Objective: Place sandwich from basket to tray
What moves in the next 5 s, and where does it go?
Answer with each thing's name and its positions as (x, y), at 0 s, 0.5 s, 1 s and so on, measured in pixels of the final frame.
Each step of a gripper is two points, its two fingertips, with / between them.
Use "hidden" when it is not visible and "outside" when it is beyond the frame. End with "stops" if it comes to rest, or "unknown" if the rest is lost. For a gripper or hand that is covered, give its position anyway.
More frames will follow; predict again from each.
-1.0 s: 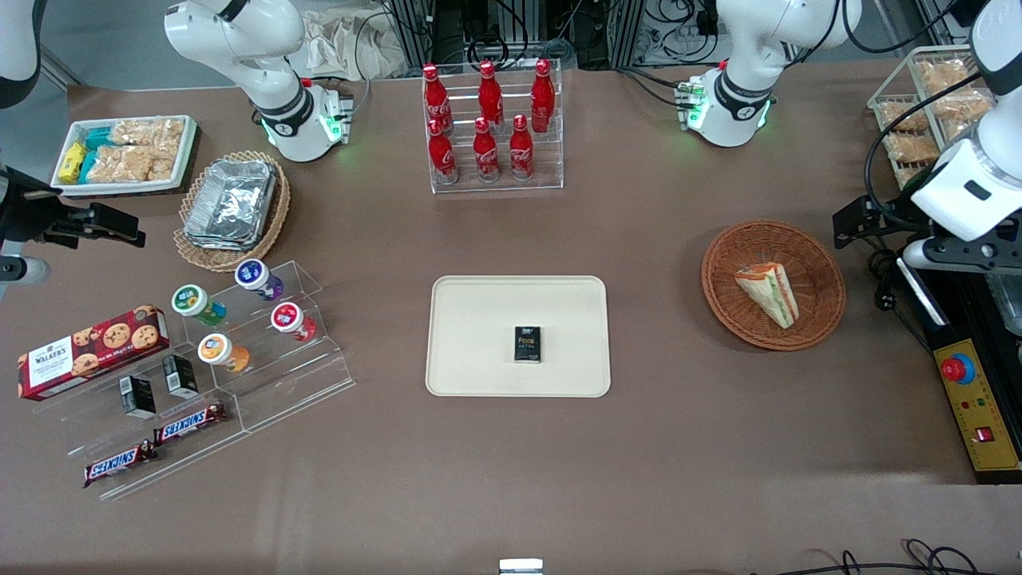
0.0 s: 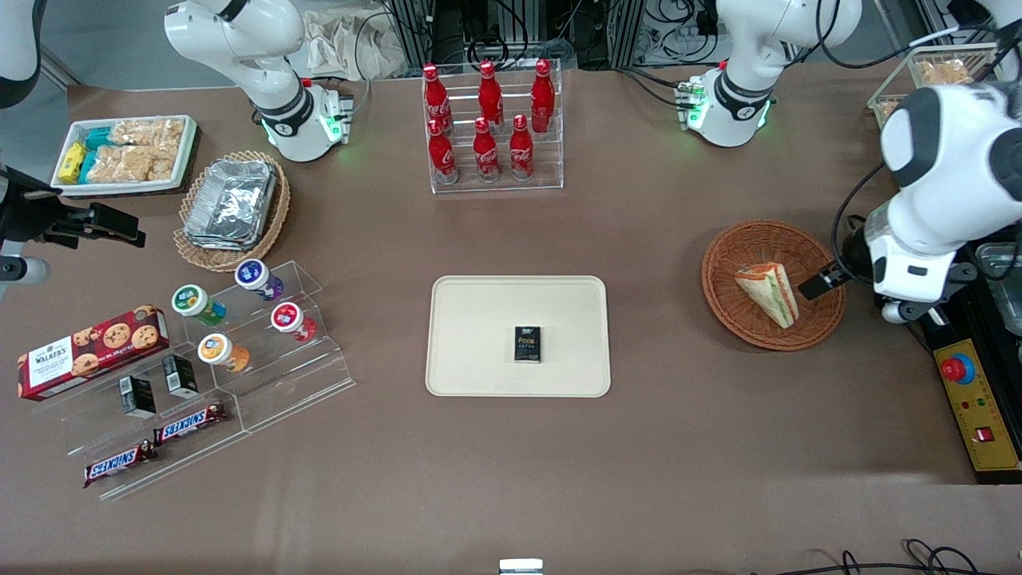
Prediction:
triangular wrapped sandwich: (768, 294) (768, 294) (768, 294) (768, 294) (775, 290) (829, 268) (720, 284) (611, 319) (581, 327) stops
gripper: (805, 293)/(847, 266) (778, 300)/(806, 268) (764, 303)/(789, 273) (766, 298)/(779, 281) (774, 291)/(780, 285) (827, 262)/(838, 259) (705, 269)/(715, 268) (602, 318)/(610, 317) (569, 325)/(576, 325) (575, 322)/(582, 322) (573, 322)/(593, 321)

